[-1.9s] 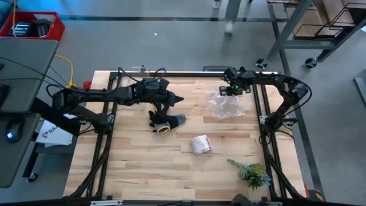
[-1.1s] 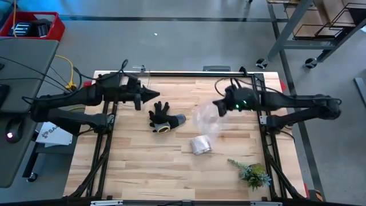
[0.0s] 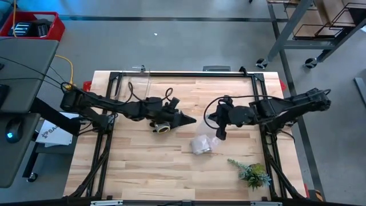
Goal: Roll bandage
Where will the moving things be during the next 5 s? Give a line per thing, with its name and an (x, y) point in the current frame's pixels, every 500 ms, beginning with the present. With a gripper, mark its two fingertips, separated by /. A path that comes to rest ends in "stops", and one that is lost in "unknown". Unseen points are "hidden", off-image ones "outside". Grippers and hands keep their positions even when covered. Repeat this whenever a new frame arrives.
clear plastic zip bag: (206, 136) (206, 132) (205, 129) (204, 128) (203, 127) (201, 125) (199, 120) (198, 117) (197, 116) stops
robot's left gripper: (195, 121)/(196, 122) (192, 116)/(195, 121) (191, 118)/(194, 122) (191, 120)/(195, 124) (192, 117)/(195, 121) (189, 121)/(189, 121) (191, 113)/(191, 113) (195, 110)/(195, 110) (195, 109)/(195, 109) (194, 101)/(194, 101) (193, 105)/(193, 105)
robot's right gripper: (207, 117)/(207, 117) (206, 112)/(206, 112) (205, 111)/(205, 111) (205, 110)/(205, 110) (204, 110)/(204, 110) (205, 115)/(205, 115) (213, 112)/(214, 105) (203, 120)/(201, 112) (206, 120)/(206, 120) (208, 133)/(208, 133) (203, 124)/(203, 123)

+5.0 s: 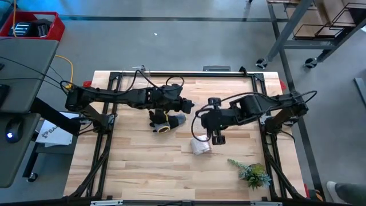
clear plastic zip bag: (197, 114) (190, 113) (174, 113) (172, 118) (173, 118) (173, 119) (173, 120) stops
robot's left gripper: (194, 105)/(194, 105) (190, 105)/(190, 105) (164, 107)/(164, 107) (163, 113)/(163, 113) (164, 113)/(164, 113) (164, 113)/(164, 113) (164, 113)/(164, 113) (165, 116)/(165, 116) (166, 119)/(166, 119) stops
robot's right gripper: (204, 124)/(204, 124) (203, 118)/(204, 110) (209, 124)/(211, 117) (199, 146)/(203, 143) (196, 142)/(200, 137) (198, 153)/(202, 146) (198, 144)/(208, 142) (197, 145)/(207, 141) (196, 146)/(206, 143) stops

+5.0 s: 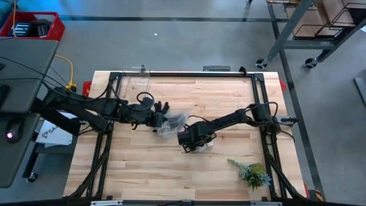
clear plastic zip bag: (173, 123) (174, 121) (175, 118) (182, 119) (191, 117) (189, 115) (189, 112) (191, 115) (195, 123) (192, 122) (192, 120)
white bandage roll: (203, 142) (203, 145) hidden (204, 109) (199, 102) (203, 107) (202, 107) (198, 111) (197, 119) (194, 114) (194, 117)
robot's left gripper: (167, 119)/(167, 119) (167, 116)/(167, 116) (167, 113)/(167, 113) (184, 116)/(184, 116) (193, 107)/(193, 107) (193, 103)/(193, 103) (195, 105)/(195, 105) (195, 107)/(195, 107) (186, 124)/(186, 124) (186, 115)/(186, 115) (186, 110)/(186, 110)
robot's right gripper: (196, 148)/(204, 144) (202, 152)/(204, 150) (207, 136)/(209, 134) (199, 105)/(200, 103) (195, 106)/(196, 104) (202, 112)/(204, 110) (201, 110)/(203, 108) (202, 117)/(207, 109) (223, 109)/(225, 96) (211, 125)/(212, 111) (200, 124)/(201, 110)

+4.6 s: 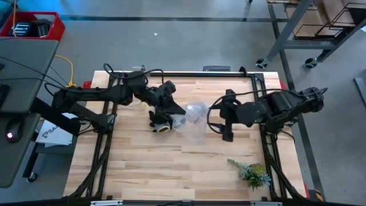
clear plastic zip bag: (192, 121) (192, 120) (193, 119) (194, 119) (196, 119) (197, 118) (194, 116) (190, 114) (187, 113) (187, 114) (183, 115)
white bandage roll: (194, 113) (194, 118) (194, 122) (195, 126) (200, 126) (201, 125) (198, 123) (195, 121) (193, 121) (194, 122) (185, 121)
robot's left gripper: (185, 114)/(185, 114) (186, 109)/(186, 109) (187, 108)/(187, 108) (187, 106)/(187, 106) (184, 110)/(184, 110) (162, 107)/(164, 110) (169, 118)/(169, 125) (166, 114)/(167, 124) (169, 111)/(171, 121) (172, 113)/(174, 122) (171, 111)/(172, 116)
robot's right gripper: (208, 123)/(209, 109) (198, 125)/(199, 111) (191, 119)/(192, 114) (202, 111)/(202, 111) (206, 114)/(206, 114) (208, 115)/(208, 115) (201, 111)/(201, 111) (200, 108)/(200, 108) stops

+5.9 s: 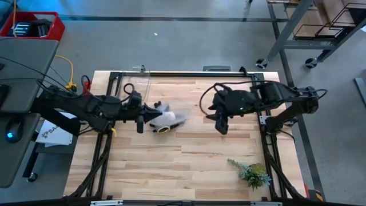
clear plastic zip bag: (172, 116) (173, 118) (174, 118) (174, 118) (173, 119) (172, 120) (173, 119) (177, 125) (176, 143) (176, 152) (181, 154)
white bandage roll: (165, 119) (165, 122) (167, 125) (168, 126) (167, 127) (167, 127) (168, 123) (173, 129) (173, 147) (173, 156) (178, 160)
robot's left gripper: (162, 113)/(162, 113) (162, 116)/(162, 116) (163, 117)/(163, 117) (162, 118)/(162, 118) (162, 118)/(162, 118) (162, 118)/(162, 118) (163, 114)/(163, 114) (164, 115)/(164, 115) (163, 135)/(163, 135) (167, 158)/(167, 158) (167, 140)/(167, 140)
robot's right gripper: (207, 116)/(209, 109) (198, 112)/(200, 103) (195, 116)/(196, 107) (199, 116)/(199, 108) (197, 116)/(197, 108) (193, 116)/(193, 108) (198, 117)/(198, 117) (204, 117)/(204, 117) (210, 129)/(210, 129) (219, 149)/(219, 149) (216, 143)/(216, 143)

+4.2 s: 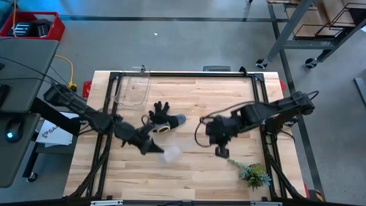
clear plastic zip bag: (173, 152) (178, 153) (182, 153) (182, 152) (181, 151) (179, 150) (178, 150) (176, 152) (174, 153) (176, 154) (178, 155)
white bandage roll: (171, 153) (175, 157) (178, 159) (178, 158) (177, 157) (176, 156) (174, 155) (173, 157) (173, 159) (175, 160) (177, 161)
robot's left gripper: (164, 151)/(164, 151) (168, 150)/(168, 150) (167, 137)/(168, 138) (164, 127)/(167, 131) (169, 142)/(170, 144) (170, 151)/(170, 151) (162, 148)/(162, 148) (163, 145)/(163, 145) (166, 140)/(166, 140) (168, 143)/(168, 143) (168, 138)/(168, 138)
robot's right gripper: (211, 143)/(211, 143) (220, 144)/(220, 144) (214, 139)/(214, 139) (206, 138)/(206, 138) (192, 150)/(192, 150) (188, 140)/(188, 140) (192, 145)/(192, 145) (189, 145)/(189, 145) (185, 152)/(185, 152) (191, 156)/(191, 156) (185, 144)/(185, 144)

